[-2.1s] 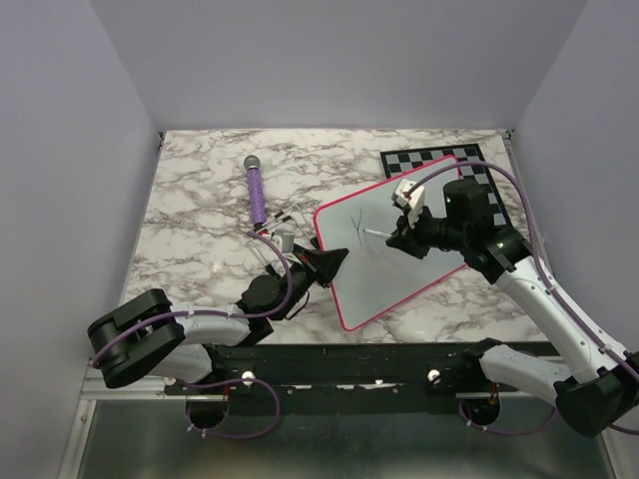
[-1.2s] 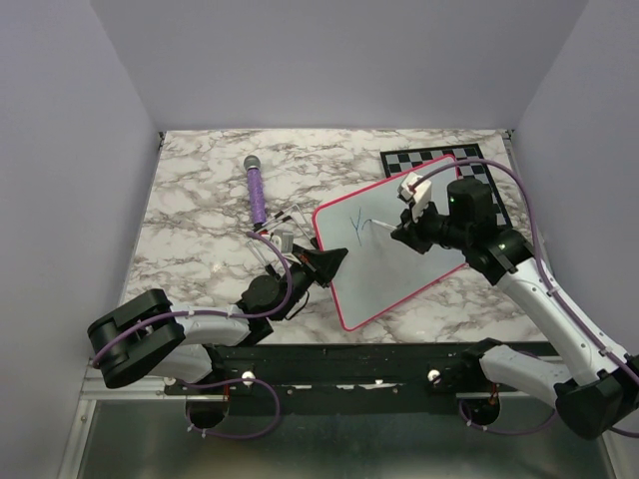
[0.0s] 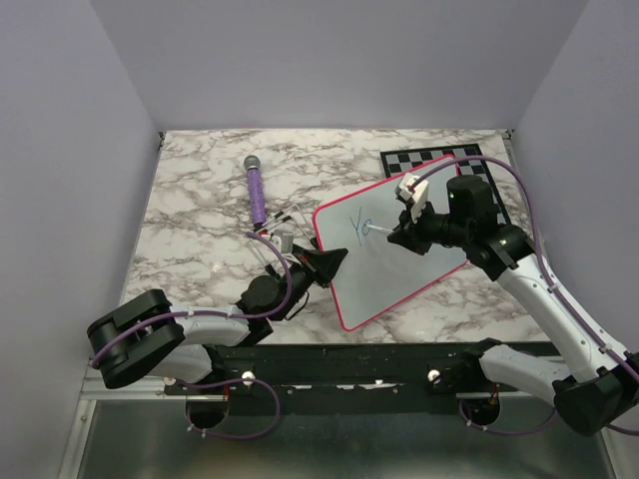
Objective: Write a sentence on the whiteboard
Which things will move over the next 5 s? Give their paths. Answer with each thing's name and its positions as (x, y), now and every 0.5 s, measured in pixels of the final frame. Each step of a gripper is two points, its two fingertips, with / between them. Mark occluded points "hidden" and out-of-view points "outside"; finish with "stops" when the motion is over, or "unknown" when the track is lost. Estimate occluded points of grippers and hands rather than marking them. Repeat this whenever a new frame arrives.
white marker pen: (383, 231) (391, 224) (390, 225) (391, 224) (394, 223) (396, 226) (398, 231) (402, 219) (403, 212) (398, 210) (398, 213)
robot's right gripper: (390, 235)/(392, 232) (397, 230)/(398, 228) (395, 230)/(397, 228) (397, 238)/(399, 236) (400, 230)/(402, 229) (400, 226)/(402, 224) (404, 237)/(406, 236) (408, 224)/(410, 223) (412, 217)/(413, 215) stops

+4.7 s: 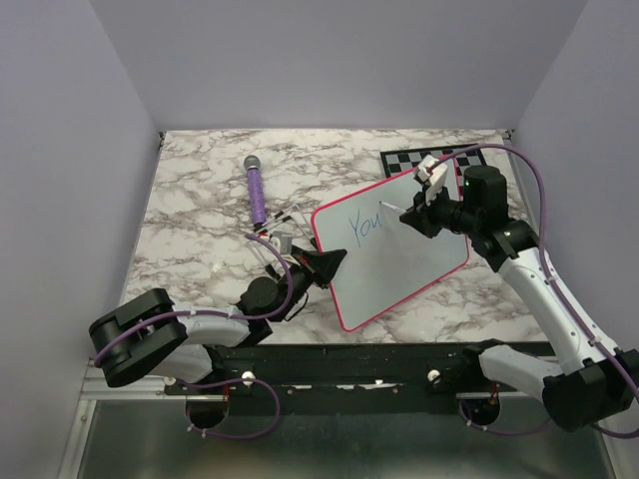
white marker pen: (396, 209) (399, 217) (400, 221) (402, 225) (404, 221) (409, 213) (410, 218) (412, 217) (409, 212) (411, 221) (416, 221)
robot's right gripper: (402, 215)/(404, 213) (408, 223)/(410, 221) (405, 226)/(407, 224) (407, 234)/(409, 232) (409, 228)/(411, 226) (415, 219)/(416, 218) (413, 228)/(415, 226) (417, 223)/(419, 221) (413, 218)/(414, 216) (412, 228)/(413, 226) (422, 228)/(423, 226)

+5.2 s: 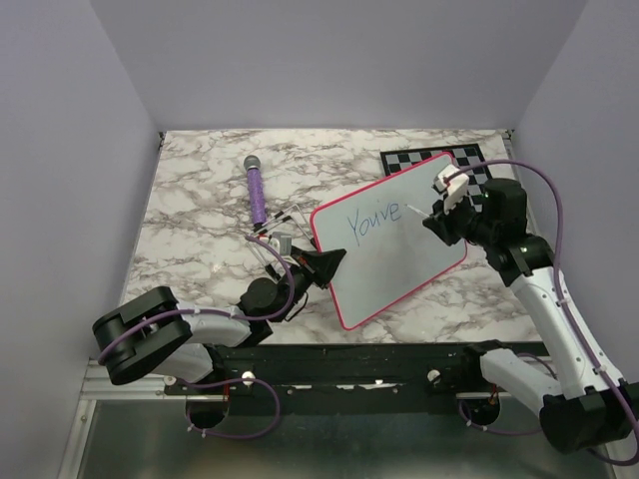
white marker pen: (421, 214) (437, 201) (431, 212) (431, 213) (427, 217) (434, 211) (429, 210) (429, 213) (431, 216) (432, 220) (433, 224)
robot's right gripper: (427, 219)/(429, 217) (442, 208)/(444, 206) (437, 218)/(438, 216) (437, 219)/(438, 218) (433, 222)/(435, 221) (438, 218)/(440, 216) (434, 216)/(436, 214) (432, 220)/(433, 218) (435, 222)/(437, 220) (439, 213)/(441, 212) (439, 216)/(441, 215)

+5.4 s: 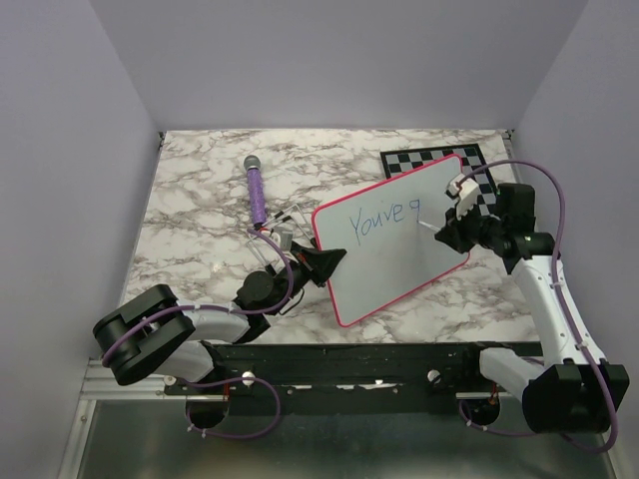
white marker pen: (434, 228) (434, 210) (443, 203) (448, 202) (444, 206) stops
robot's right gripper: (438, 234)/(439, 232) (437, 219)/(438, 218) (450, 209)/(452, 208) (456, 208)/(458, 207) (449, 213)/(451, 211) (446, 215)/(448, 214) (446, 212)/(448, 211) (451, 210)/(453, 209) (451, 217)/(452, 215) stops

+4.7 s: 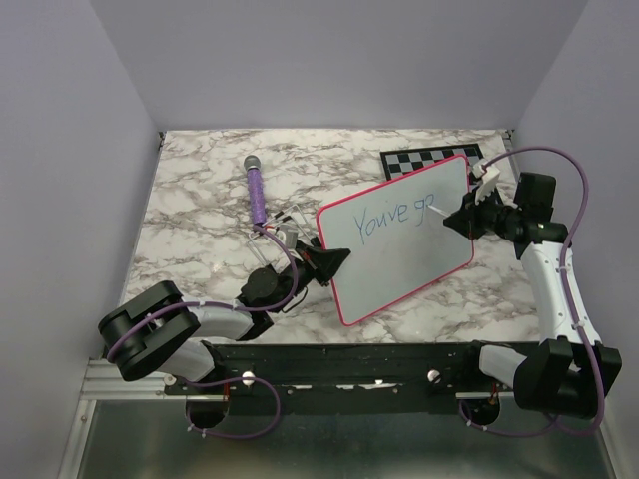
white marker pen: (443, 213) (443, 206) (442, 207) (442, 210) (443, 211) (451, 203) (455, 198) (452, 202) (454, 201) (456, 196) (454, 195)
robot's right gripper: (447, 220)/(448, 218) (448, 213)/(449, 212) (446, 214)/(448, 213) (446, 217)/(447, 216) (447, 218)/(448, 217) (452, 211)/(454, 210) (460, 205)/(462, 204) (455, 209)/(457, 208) (459, 207)/(461, 206) stops

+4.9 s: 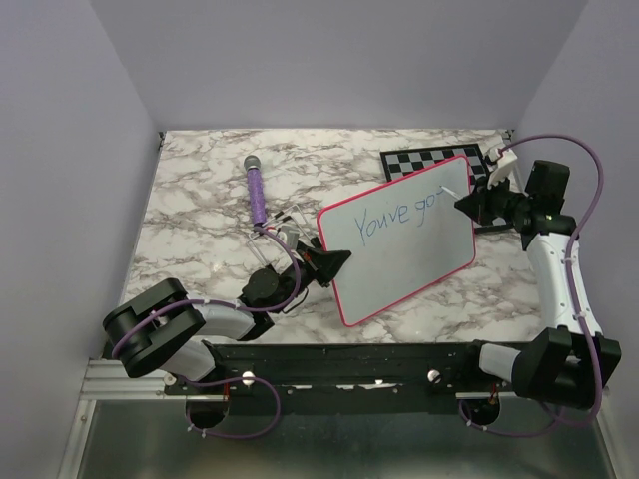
white marker pen: (454, 195) (453, 197) (452, 208) (455, 214) (460, 203) (459, 204) (447, 230) (443, 242) (434, 247) (425, 253) (422, 254)
robot's right gripper: (458, 202)/(460, 201) (458, 204)/(459, 203) (456, 215)/(458, 214) (458, 219)/(460, 219) (466, 205)/(469, 204) (462, 212)/(464, 211) (452, 237)/(454, 235) (449, 248)/(451, 246) (439, 259)/(440, 257) (428, 260)/(430, 258) (428, 259)/(429, 257)

